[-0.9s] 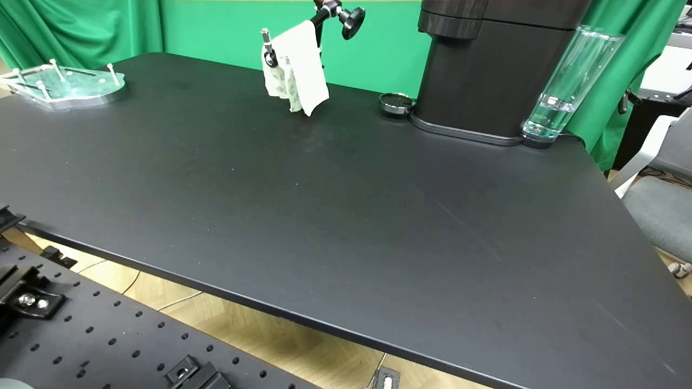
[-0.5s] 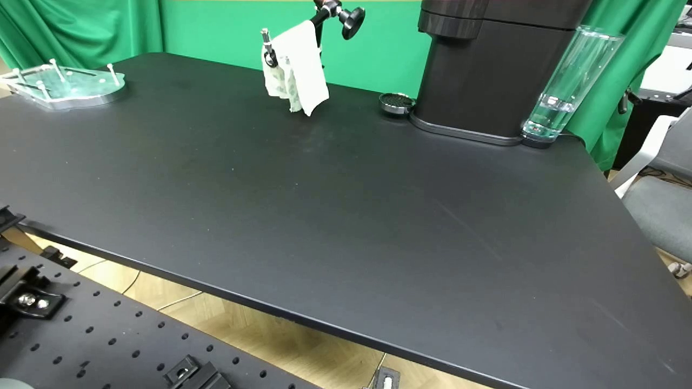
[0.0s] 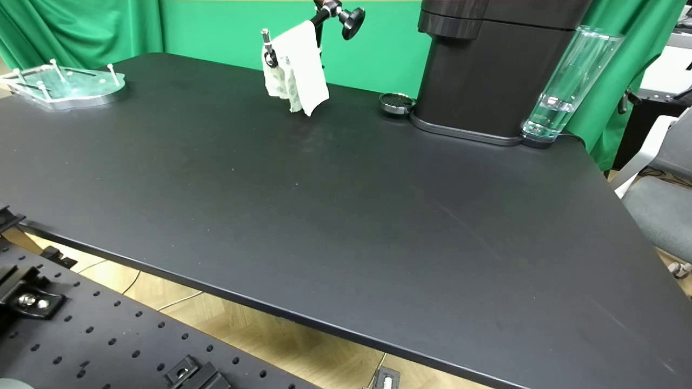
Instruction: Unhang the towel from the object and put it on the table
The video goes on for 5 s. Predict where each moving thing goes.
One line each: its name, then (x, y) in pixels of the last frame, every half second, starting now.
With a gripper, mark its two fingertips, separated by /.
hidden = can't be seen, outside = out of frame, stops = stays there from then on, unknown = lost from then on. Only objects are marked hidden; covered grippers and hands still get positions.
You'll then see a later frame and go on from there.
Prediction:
gripper: outside outside outside (314, 4)/outside (315, 5)/outside (310, 10)/(258, 4) (312, 17)/(267, 13) (316, 27)/(275, 30) (318, 41)/(279, 46) (313, 52)/(276, 57) (310, 57)/(286, 63)

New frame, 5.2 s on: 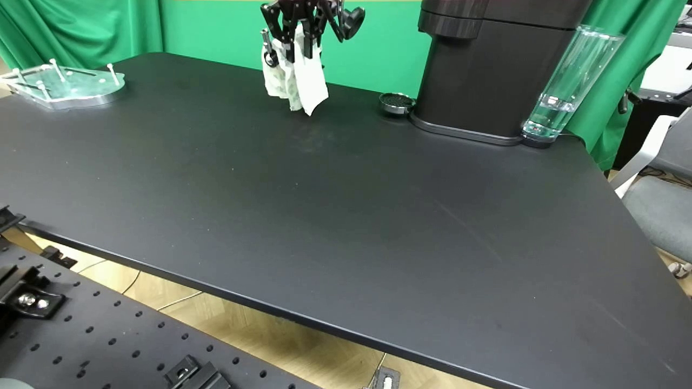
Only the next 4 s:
white towel: (296, 68) (295, 70) (297, 70) (310, 67) (339, 59) (376, 51) (362, 77) (345, 105) (330, 130)
gripper: (308, 58)/(291, 62) (300, 59)/(300, 60) (301, 57)/(300, 57) (325, 40)/(324, 40) outside outside (351, 6)/(340, 2) (340, 40)/(303, 23) (345, 44)/(291, 30)

